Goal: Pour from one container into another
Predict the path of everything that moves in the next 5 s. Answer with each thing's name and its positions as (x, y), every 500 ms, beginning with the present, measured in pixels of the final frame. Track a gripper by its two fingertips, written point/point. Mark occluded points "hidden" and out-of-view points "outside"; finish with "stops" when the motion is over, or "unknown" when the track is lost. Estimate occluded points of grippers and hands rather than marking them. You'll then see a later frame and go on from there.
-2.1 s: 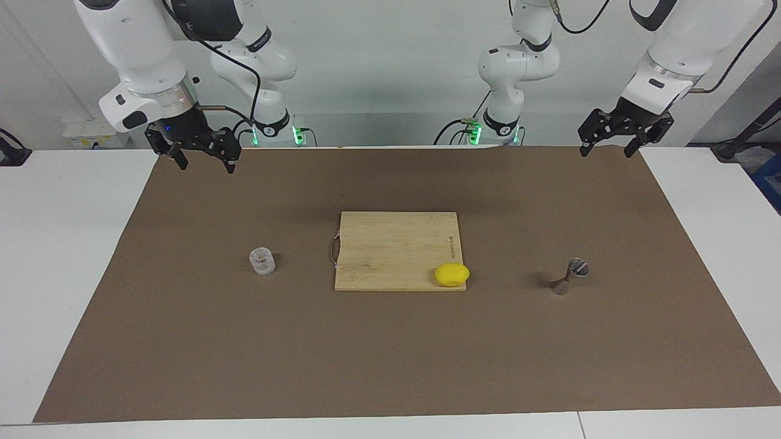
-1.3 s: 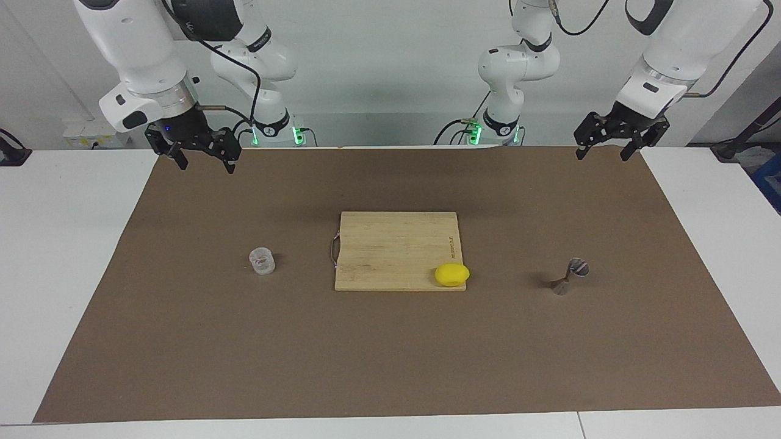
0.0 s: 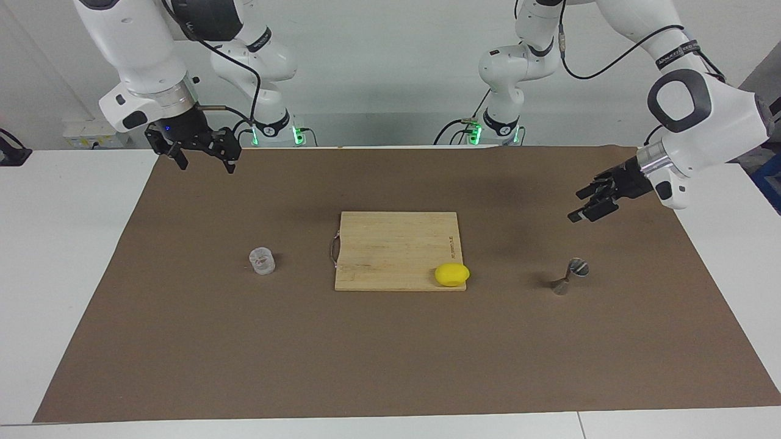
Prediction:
metal jigger: (570, 276) (570, 276) (570, 276) (570, 276) (570, 276) (570, 276) (571, 277) (539, 273) (473, 265) (412, 254) (376, 246)
robot's left gripper: (572, 218)/(580, 197) (597, 250)/(574, 222) (610, 266)/(577, 241) (599, 277)/(567, 254) (594, 279)/(566, 259) (593, 279)/(568, 262) (589, 278)/(571, 266) (560, 278)/(543, 263) (489, 269)/(475, 250) (417, 255)/(406, 236) (383, 247)/(371, 231)
robot's right gripper: (186, 166)/(230, 170) (186, 166)/(230, 170) (186, 166)/(230, 170) (186, 166)/(230, 170) (186, 166)/(230, 170) (186, 166)/(230, 170) (177, 166)/(221, 171) (179, 170)/(221, 175) (208, 169)/(234, 188) (234, 197)/(242, 226) (240, 235)/(240, 267)

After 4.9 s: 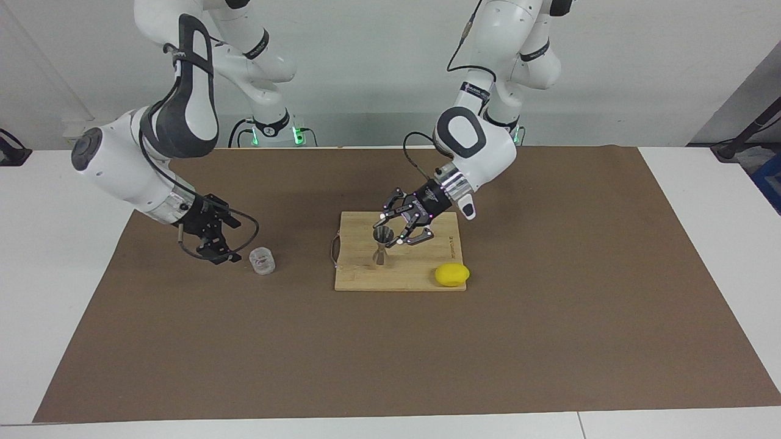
metal jigger: (381, 245) (362, 248) stops
small clear cup: (262, 260) (262, 260) (262, 260) (262, 260) (263, 259) (265, 257) (299, 248) (329, 241) stops
robot's left gripper: (388, 247)/(376, 230) (367, 249)/(356, 233) (365, 254)/(354, 238) (368, 257)/(355, 238) (373, 260)/(354, 230) (377, 249)/(356, 219) (448, 266)/(418, 240) (543, 288)/(511, 268) (579, 278)/(567, 252) (591, 254)/(603, 235) (590, 214)/(622, 210)
robot's right gripper: (237, 228)/(237, 259) (243, 251)/(241, 282) (251, 251)/(250, 281) (260, 249)/(258, 279) (264, 254)/(263, 275) (267, 252)/(266, 268) (301, 244)/(302, 260) (326, 237)/(329, 254) (327, 232)/(333, 248) stops

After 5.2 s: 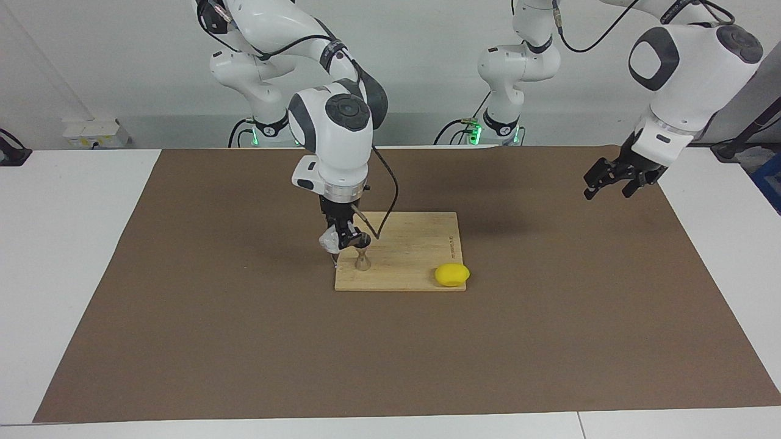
small clear cup: (332, 239) (336, 238) (338, 237) (339, 237) (339, 238) (338, 239) (339, 239) (339, 239) (339, 238) (329, 243) (316, 245)
robot's left gripper: (588, 190)/(625, 188) (586, 156)/(627, 155) (592, 157)/(633, 156) (588, 166)/(629, 166) (590, 167)/(630, 166) (589, 166)/(629, 165) stops
robot's right gripper: (332, 232)/(342, 247) (334, 232)/(345, 247) (335, 233)/(347, 247) (337, 233)/(350, 246) (337, 233)/(349, 247) (336, 234)/(349, 248) (337, 235)/(350, 248) (338, 234)/(351, 247) (339, 232)/(350, 246) (328, 235)/(336, 251) (296, 245)/(300, 262)

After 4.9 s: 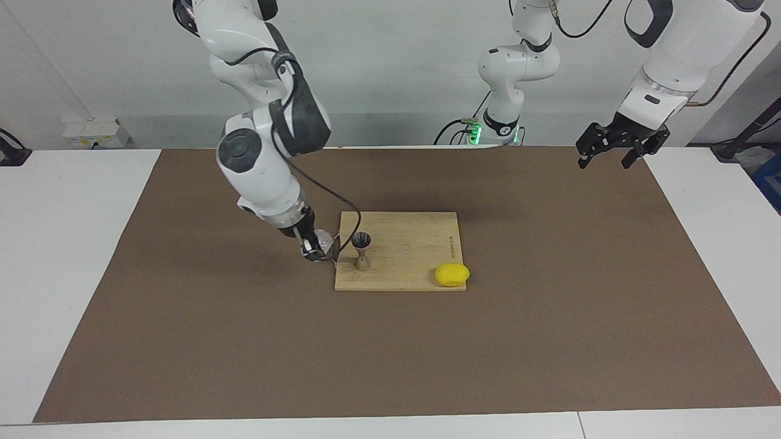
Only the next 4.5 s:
small clear cup: (321, 244) (280, 255) (267, 254) stops
robot's right gripper: (301, 244)/(305, 261) (274, 250)/(277, 264) (267, 249)/(269, 264) (262, 242)/(265, 265) (238, 233)/(240, 260) (233, 219)/(253, 238) (236, 200)/(275, 203) (220, 189)/(263, 190) (216, 185)/(260, 185) (211, 180)/(254, 182)

